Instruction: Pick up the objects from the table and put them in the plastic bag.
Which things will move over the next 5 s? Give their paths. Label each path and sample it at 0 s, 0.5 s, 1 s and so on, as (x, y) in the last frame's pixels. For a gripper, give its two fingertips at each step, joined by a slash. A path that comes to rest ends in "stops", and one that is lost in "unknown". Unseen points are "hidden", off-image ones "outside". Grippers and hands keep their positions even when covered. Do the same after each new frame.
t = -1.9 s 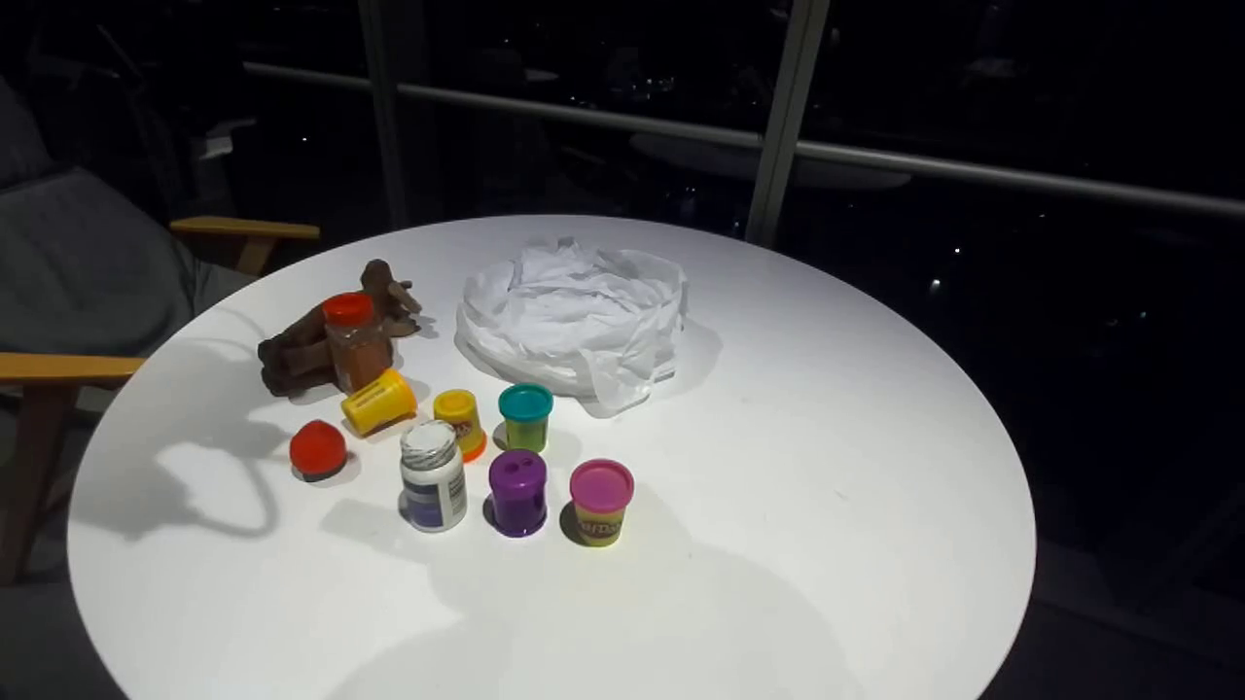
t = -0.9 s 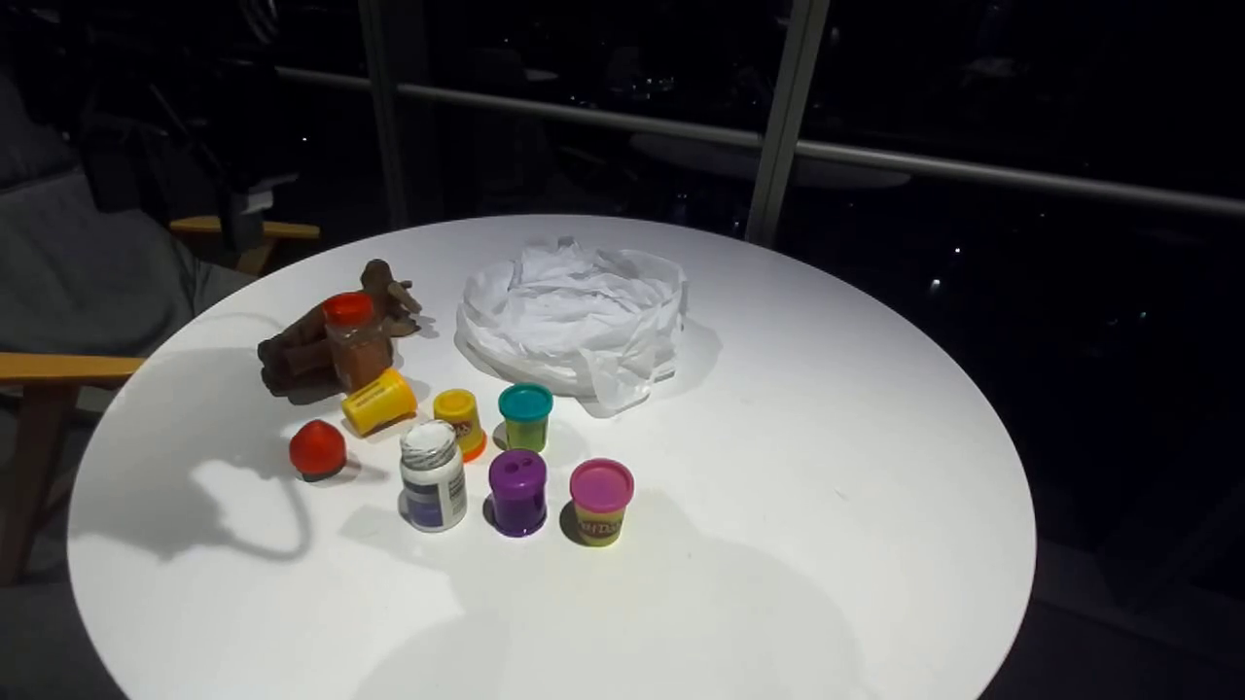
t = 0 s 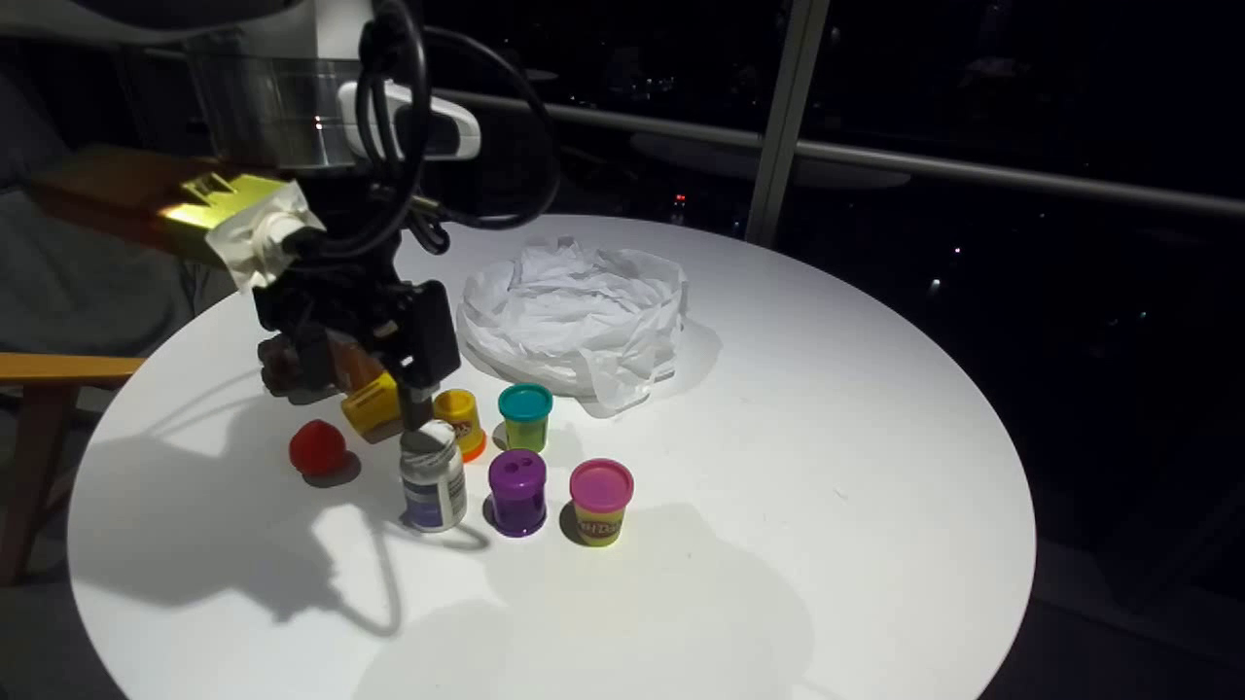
white pill bottle: (432, 476) (433, 477) (434, 478) (450, 446) (482, 358) (509, 309) (531, 309) (560, 315) stops
gripper: (417, 419)/(326, 386) (460, 467)/(377, 431) (474, 469)/(421, 443) (475, 448)/(439, 431) (513, 350)/(476, 338) (530, 265)/(496, 260) (557, 302)/(528, 298) (586, 297)/(557, 293) (624, 258)/(564, 250) (588, 293)/(516, 269) (545, 406)/(471, 375)

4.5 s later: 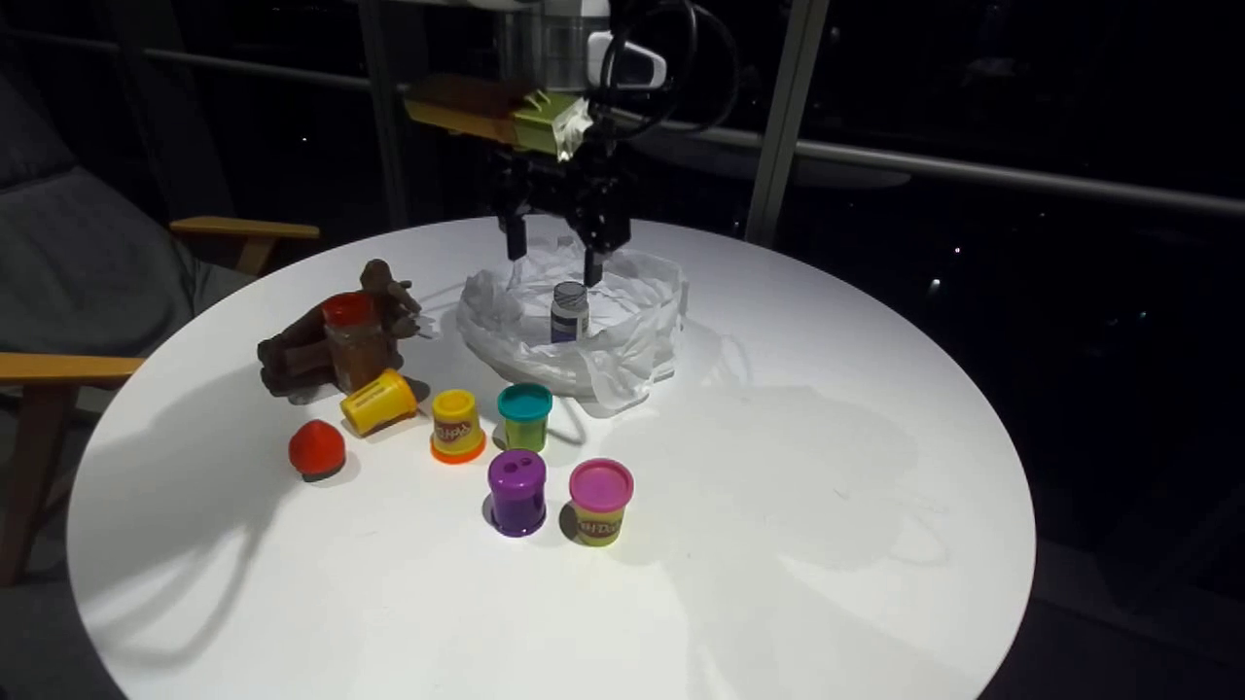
Play-Doh tub with teal lid: (525, 418) (525, 418) (525, 418) (524, 415) (587, 379) (592, 230) (567, 254) (558, 303) (585, 328) (603, 344) (603, 344)
gripper: (592, 284)/(522, 261) (545, 403)/(471, 372) (564, 426)/(491, 391) (529, 440)/(491, 419) (597, 408)/(566, 394) (618, 240)/(586, 232) (564, 269)/(535, 261) (571, 319)/(541, 314) (601, 336)/(570, 334) (640, 352)/(579, 345) (613, 270)/(539, 252)

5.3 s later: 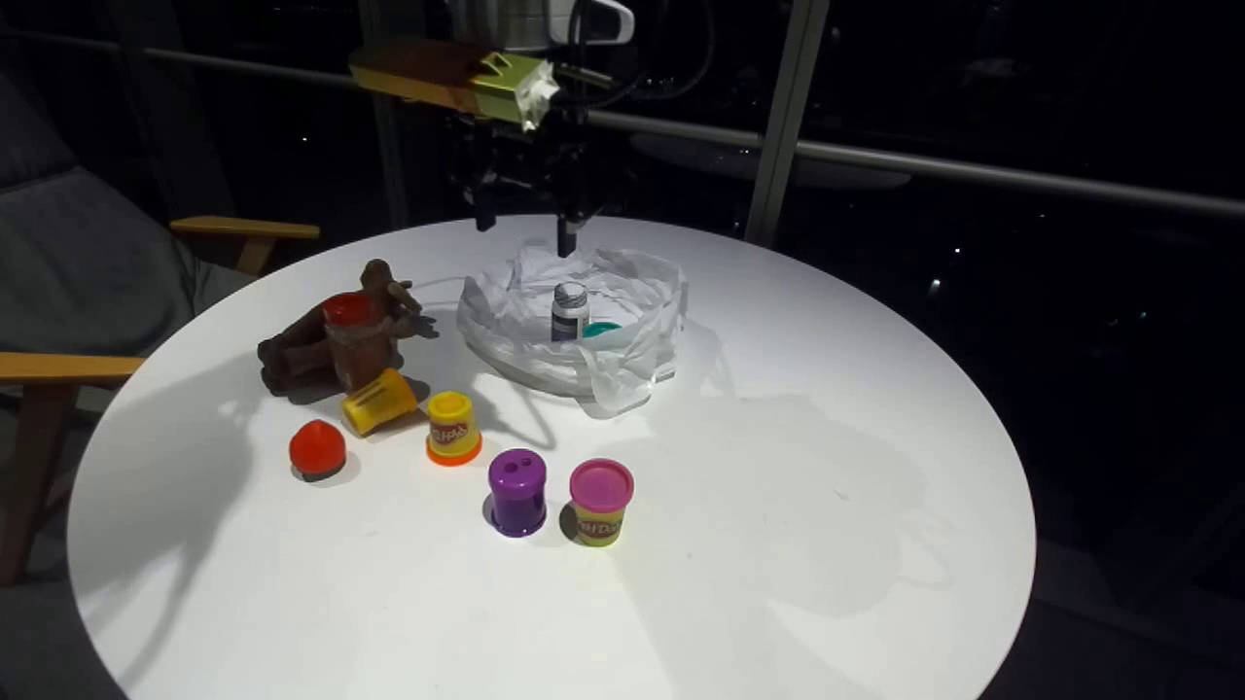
Play-Doh tub with orange lid: (453, 428) (453, 428) (453, 428) (460, 429) (479, 369) (505, 255) (519, 235) (523, 297) (527, 307) stops
gripper: (567, 253)/(492, 230) (475, 345)/(406, 313) (470, 424)/(406, 386) (465, 449)/(432, 427) (474, 439)/(450, 425) (521, 268)/(496, 260) (522, 230)/(499, 222) (531, 303)/(510, 296) (552, 290)/(511, 277) (570, 199)/(511, 185) (559, 251)/(492, 231)

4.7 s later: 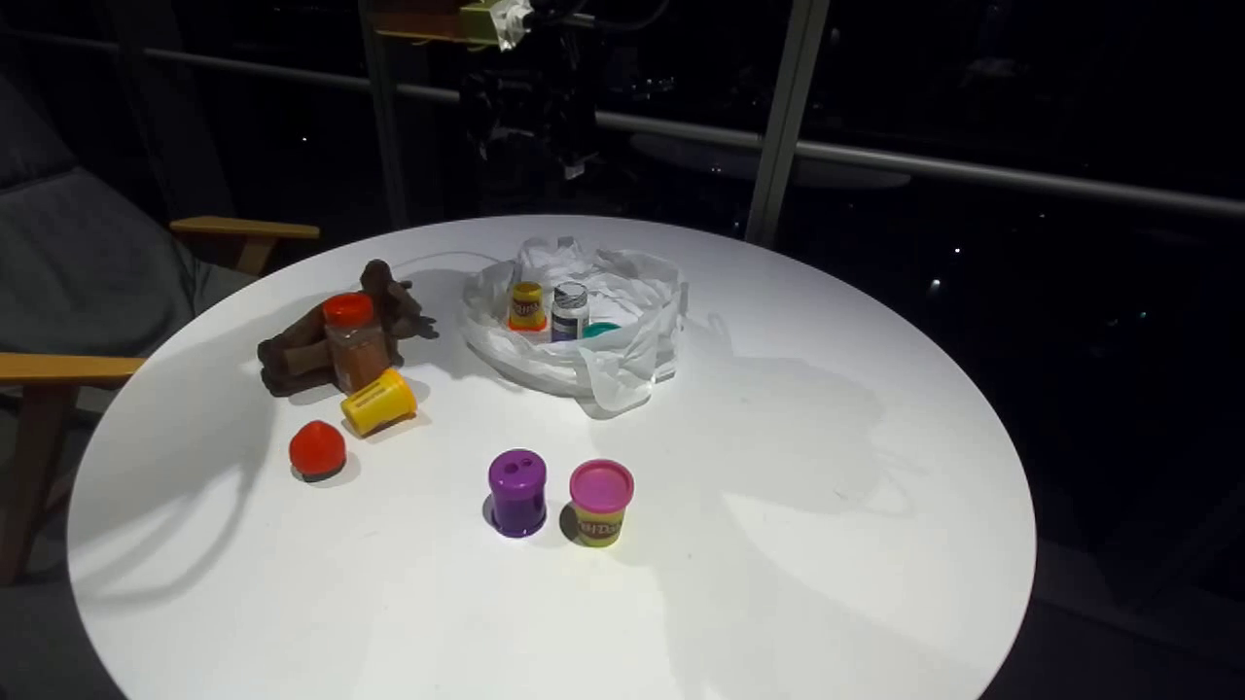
purple plastic container: (517, 492) (517, 492) (517, 492) (517, 492) (520, 491) (541, 420) (580, 271) (605, 241) (622, 290) (630, 313) (632, 319)
gripper: (569, 200)/(505, 185) (545, 336)/(477, 305) (526, 470)/(458, 418) (531, 509)/(465, 450) (529, 512)/(492, 472) (536, 486)/(508, 457) (601, 255)/(568, 239) (611, 250)/(583, 237) (629, 305)/(603, 292) (651, 336)/(620, 321) (697, 248)/(637, 225)

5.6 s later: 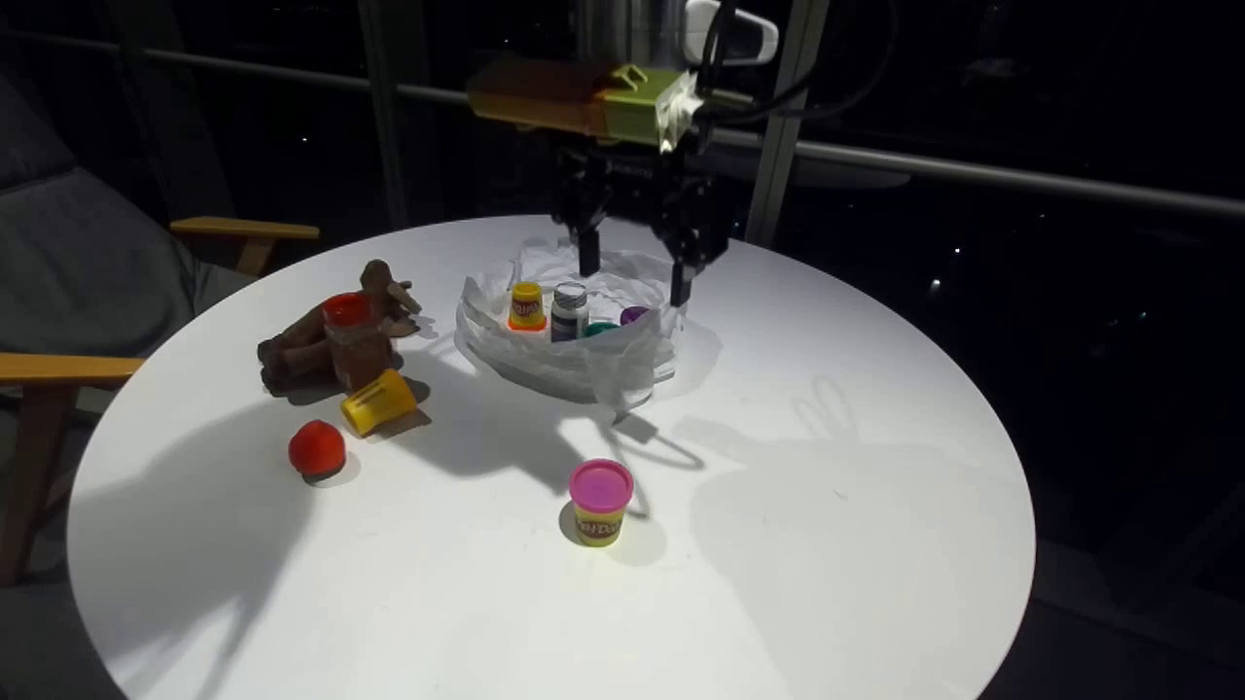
Play-Doh tub with pink lid: (601, 502) (601, 502) (602, 501) (609, 467) (639, 314) (618, 236) (589, 252) (592, 273) (593, 279) (582, 287) (582, 288)
gripper: (680, 302)/(595, 277) (638, 473)/(544, 438) (641, 529)/(546, 495) (631, 520)/(589, 504) (671, 382)/(629, 372) (640, 205)/(605, 202) (599, 277)/(572, 272) (606, 288)/(584, 284) (608, 291)/(587, 287) (615, 272)/(570, 261) (621, 205)/(561, 188)

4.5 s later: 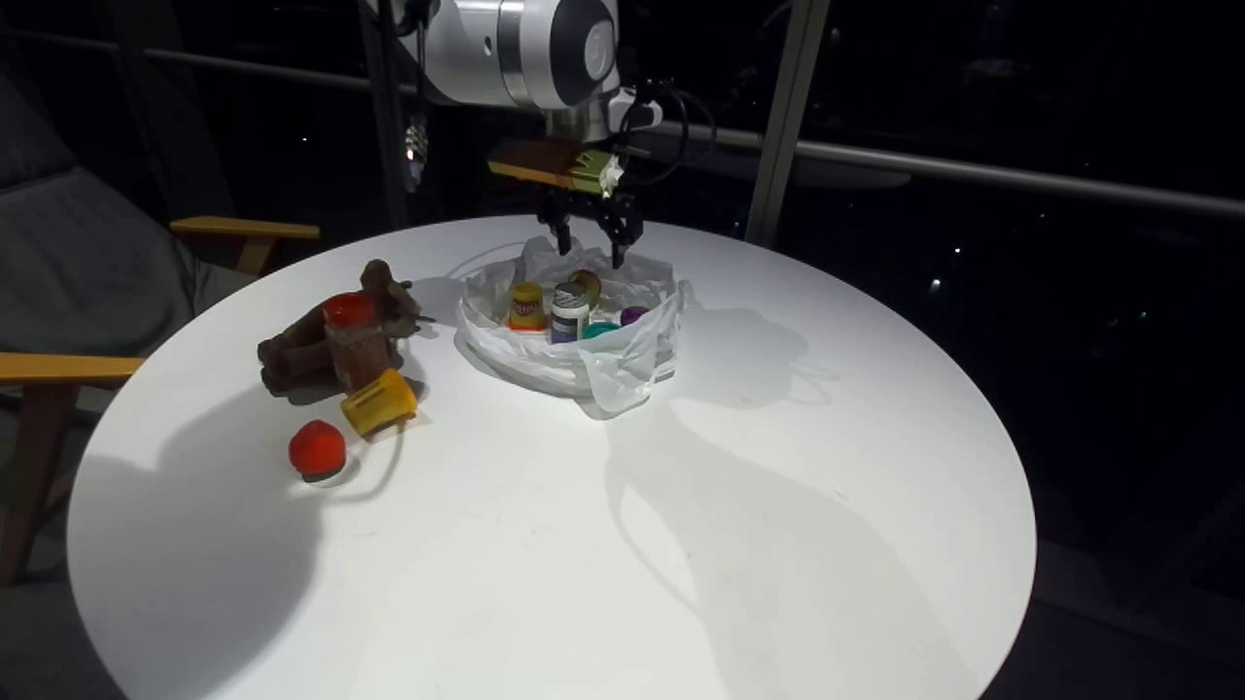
spice jar with red lid: (358, 344) (358, 344) (358, 344) (358, 344) (358, 344) (358, 344) (357, 344) (369, 336) (435, 304) (498, 275) (519, 286)
gripper: (617, 267)/(570, 256) (619, 201)/(559, 184) (537, 208)/(472, 186) (383, 275)/(322, 245) (345, 289)/(291, 259) (361, 312)/(310, 286) (371, 324)/(338, 306) (372, 311)/(350, 298) (463, 227)/(438, 218) (512, 255)/(486, 247) (535, 270)/(510, 261)

